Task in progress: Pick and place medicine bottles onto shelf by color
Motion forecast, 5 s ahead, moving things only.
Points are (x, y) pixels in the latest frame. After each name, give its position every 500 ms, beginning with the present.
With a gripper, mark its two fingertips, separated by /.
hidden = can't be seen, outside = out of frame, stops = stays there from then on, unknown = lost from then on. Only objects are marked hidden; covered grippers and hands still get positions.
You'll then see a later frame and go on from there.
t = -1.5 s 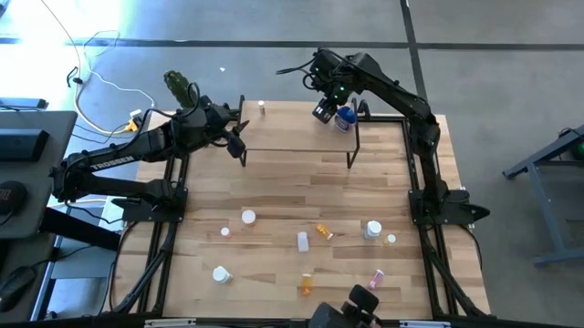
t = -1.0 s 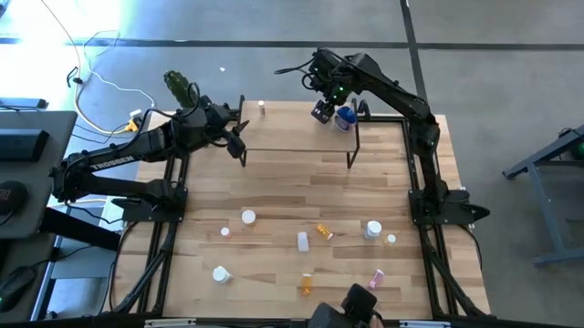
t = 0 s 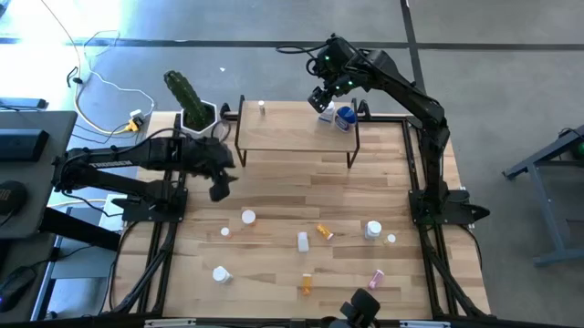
small pink bottle with white cap: (225, 232) (225, 232) (225, 232) (225, 232) hidden hidden hidden hidden (235, 152) hidden hidden
robot's left gripper: (234, 169)/(236, 180) (222, 204)/(221, 215) (221, 220)/(220, 231) (225, 223)/(224, 234) (226, 224)/(226, 235) (227, 227)/(227, 233) (228, 224)/(228, 231) (228, 204)/(229, 210) (233, 156)/(235, 163) (234, 111)/(238, 118) (242, 109)/(246, 114)
robot's right gripper: (316, 96)/(325, 87) (310, 97)/(321, 89) (306, 105)/(316, 96) (306, 105)/(316, 96) (306, 105)/(316, 96) (306, 105)/(316, 96) (308, 107)/(318, 98) (308, 107)/(318, 98) (308, 107)/(318, 98) (311, 104)/(321, 94) (317, 101)/(327, 92)

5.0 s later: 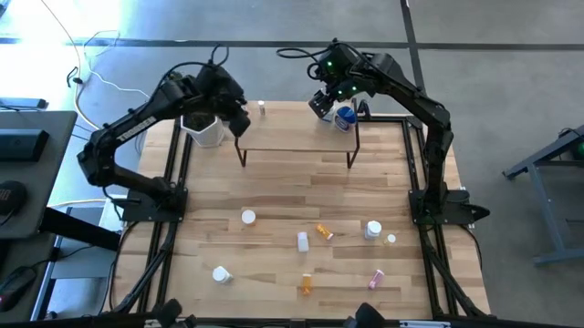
robot's left gripper: (242, 109)/(246, 114) (248, 118)/(252, 123) (246, 118)/(250, 123) (246, 118)/(250, 124) (243, 116)/(250, 123) (244, 115)/(250, 123) (242, 115)/(248, 123) (240, 142)/(244, 151) (232, 171)/(235, 180) (231, 181)/(232, 192) (231, 183)/(232, 194)
robot's right gripper: (317, 101)/(327, 92) (317, 101)/(327, 92) (317, 101)/(327, 92) (317, 101)/(327, 92) (317, 102)/(326, 92) (316, 103)/(325, 93) (315, 114)/(322, 103) (306, 155)/(309, 141) (304, 192)/(307, 177) (319, 208)/(324, 193) (341, 233)/(346, 218)

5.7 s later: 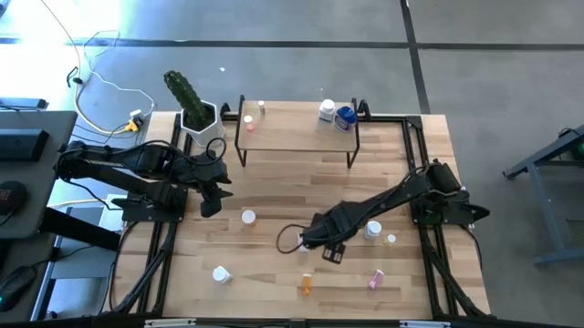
white bottle with blue label: (372, 231) (372, 231) (372, 231) (372, 231) hidden hidden hidden hidden (337, 214) (328, 164) (334, 117)
robot's left gripper: (231, 183)/(232, 194) (231, 181)/(232, 192) (231, 181)/(233, 192) (231, 180)/(233, 191) (230, 177)/(233, 187) (230, 177)/(233, 187) (230, 177)/(233, 187) (230, 177)/(233, 187) (231, 177)/(233, 187) (233, 174)/(236, 184) (232, 166)/(237, 176)
robot's right gripper: (337, 240)/(341, 226) (352, 222)/(358, 209) (370, 216)/(378, 205) (373, 224)/(383, 212) (370, 229)/(381, 219) (368, 233)/(378, 222) (369, 234)/(376, 228) (358, 236)/(365, 231) (339, 215)/(346, 210) (331, 165)/(337, 159) (345, 111)/(352, 105)

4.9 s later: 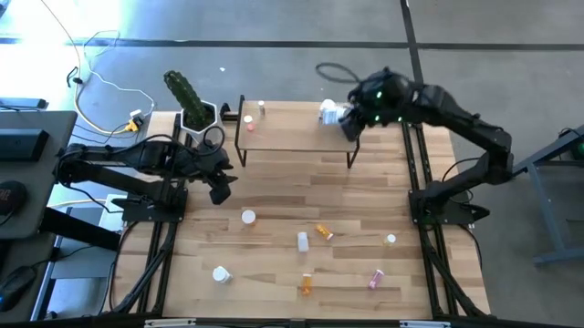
white bottle with blue label: (333, 116) (337, 124) (341, 133) (339, 137) (340, 138) (342, 136) hidden hidden hidden hidden hidden
robot's left gripper: (233, 168)/(237, 177) (231, 161)/(236, 169) (231, 160)/(236, 169) (231, 160)/(236, 169) (231, 160)/(236, 169) (231, 160)/(236, 169) (231, 163)/(236, 171) (232, 185)/(235, 195) (227, 209)/(227, 219) (217, 227)/(213, 243) (216, 243)/(210, 262)
robot's right gripper: (340, 119)/(347, 113) (347, 118)/(352, 112) (345, 136)/(348, 127) (344, 138)/(345, 128) (345, 139)/(346, 130) (347, 137)/(348, 124) (344, 136)/(347, 123) (337, 138)/(340, 125) (333, 130)/(337, 116) (326, 139)/(332, 127) (322, 156)/(328, 144)

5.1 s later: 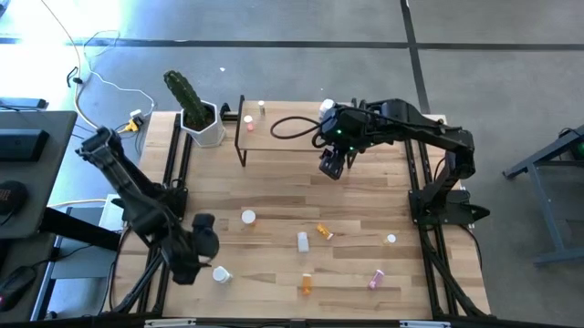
white medicine bottle: (222, 275) (222, 275) (222, 275) (222, 275) (224, 268) (235, 232) (246, 196) (254, 157) (253, 129) stops
robot's left gripper: (216, 247)/(210, 265) (220, 260)/(214, 278) (222, 266)/(216, 284) (223, 266)/(218, 281) (223, 267)/(219, 279) (233, 249)/(231, 261) (247, 202)/(247, 214) (248, 150)/(252, 160) (243, 115)/(249, 123) (249, 127)/(255, 135) (250, 126)/(255, 134)
robot's right gripper: (321, 157)/(328, 144) (321, 157)/(328, 144) (321, 157)/(328, 144) (321, 157)/(328, 144) (321, 157)/(328, 144) (321, 156)/(328, 144) (322, 156)/(329, 143) (325, 142)/(332, 130) (330, 127)/(338, 115) stops

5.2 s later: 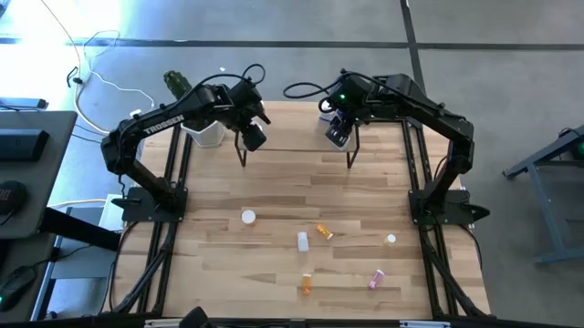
robot's left gripper: (249, 126)/(255, 134) (250, 120)/(259, 132) (245, 119)/(253, 132) (244, 154)/(251, 167) (241, 188)/(243, 204) (238, 206)/(238, 222) (243, 208)/(242, 226) (244, 208)/(245, 225) (246, 208)/(246, 224) stops
robot's right gripper: (334, 125)/(342, 114) (333, 125)/(341, 113) (331, 129)/(339, 117) (327, 140)/(334, 129) (326, 140)/(335, 131) (324, 143)/(334, 135) stops

